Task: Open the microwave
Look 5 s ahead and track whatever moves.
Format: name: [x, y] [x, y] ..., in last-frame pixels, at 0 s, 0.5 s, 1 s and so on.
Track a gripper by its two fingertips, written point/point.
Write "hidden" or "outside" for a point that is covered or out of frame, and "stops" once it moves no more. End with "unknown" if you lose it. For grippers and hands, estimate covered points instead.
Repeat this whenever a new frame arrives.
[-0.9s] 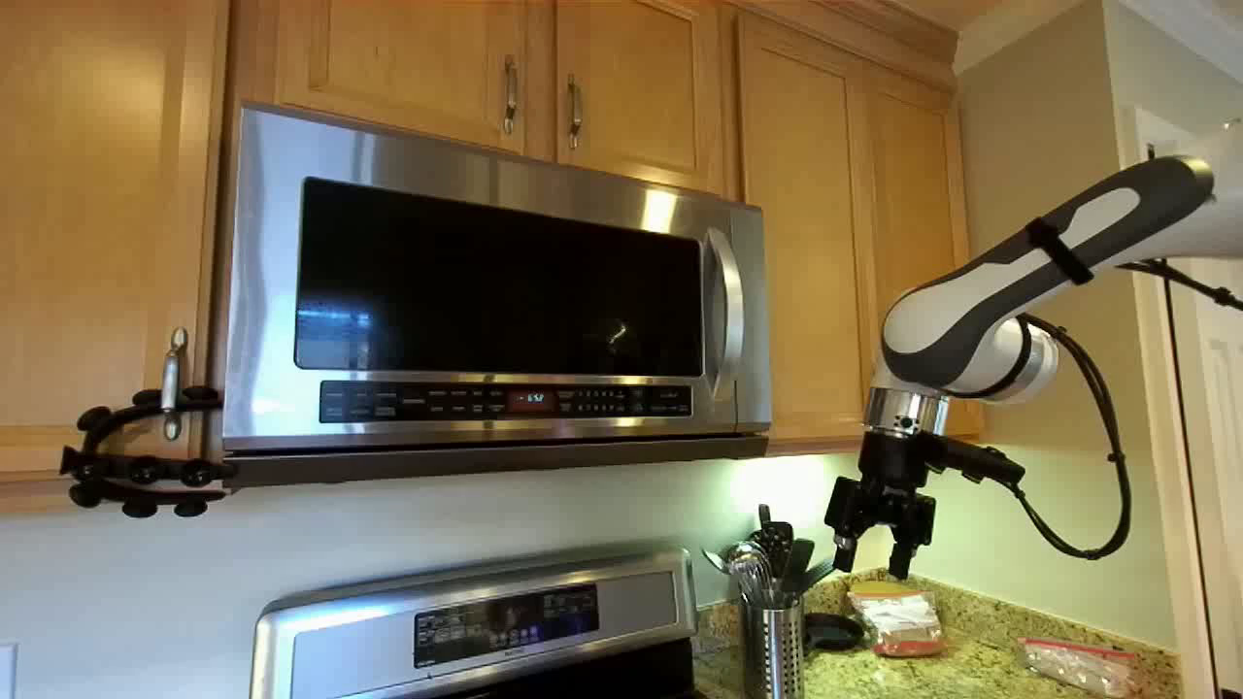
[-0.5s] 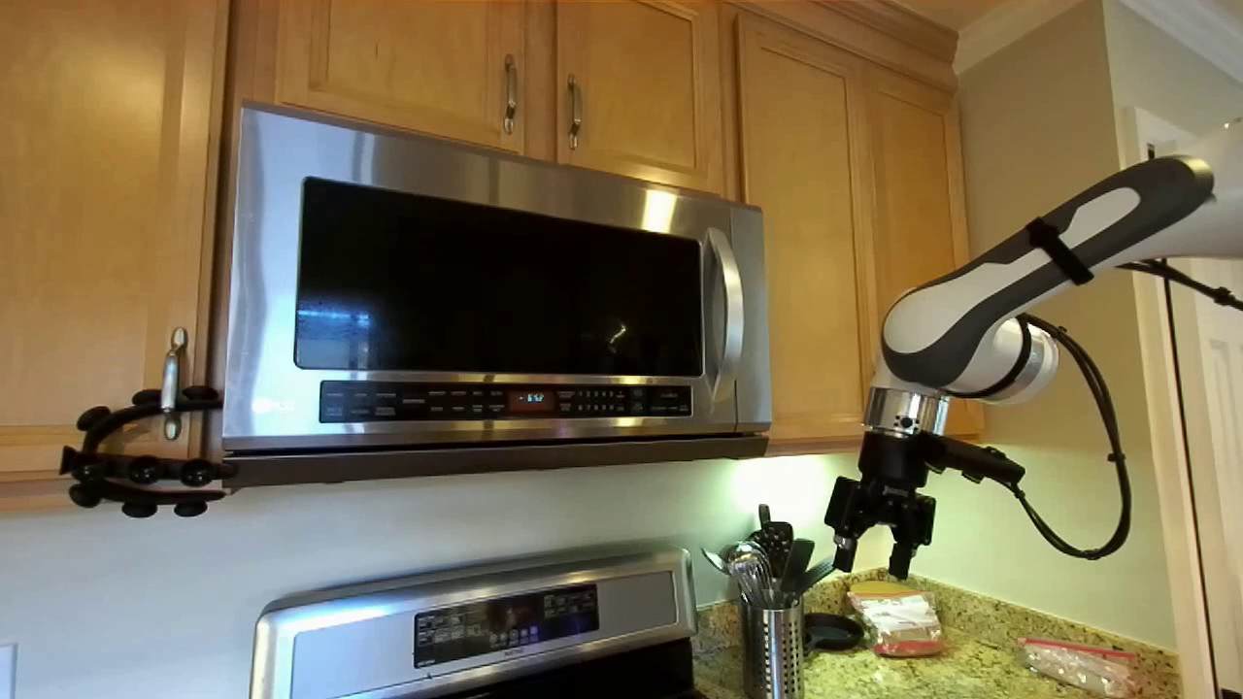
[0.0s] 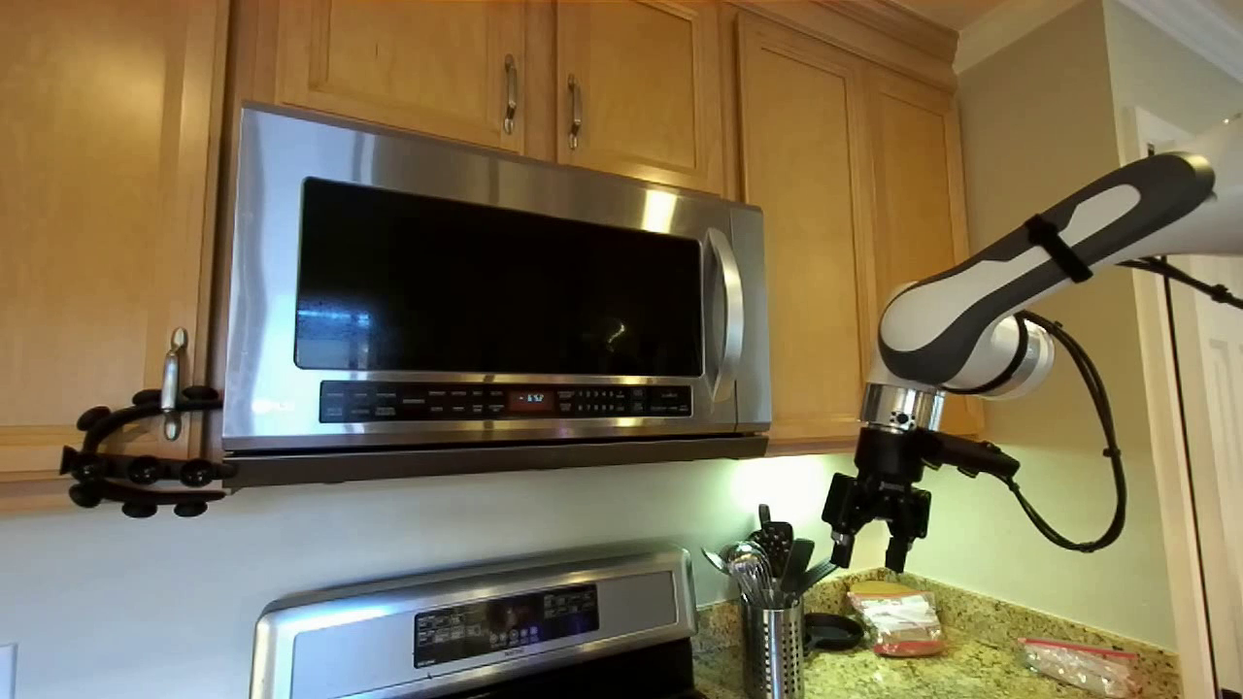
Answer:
gripper: [892, 568]/[843, 565] [860, 482]/[818, 490] [837, 429]/[796, 438] [834, 426]/[794, 435] [815, 387]/[774, 395] [781, 353]/[737, 356] [766, 339]/[721, 338] [743, 335]/[705, 333] [734, 340]/[716, 340] stops

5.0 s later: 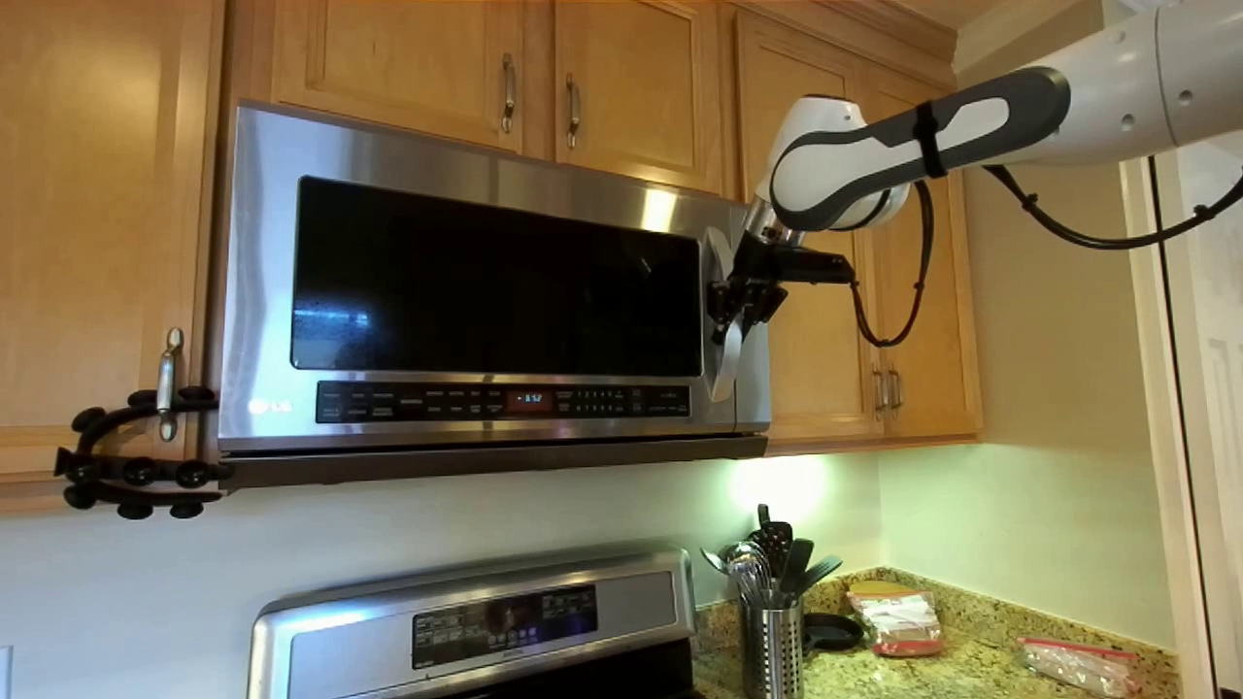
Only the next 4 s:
stainless steel microwave door: [493, 291] [490, 289] [500, 285] [509, 279] [514, 274] stops
gripper: [737, 341]/[719, 342] [738, 341]/[720, 342] [776, 331]/[754, 334] [798, 328]/[755, 332] [822, 354]/[757, 351] [903, 357]/[831, 363] [945, 345]/[883, 350] [926, 351]/[879, 353] [869, 373]/[830, 376]

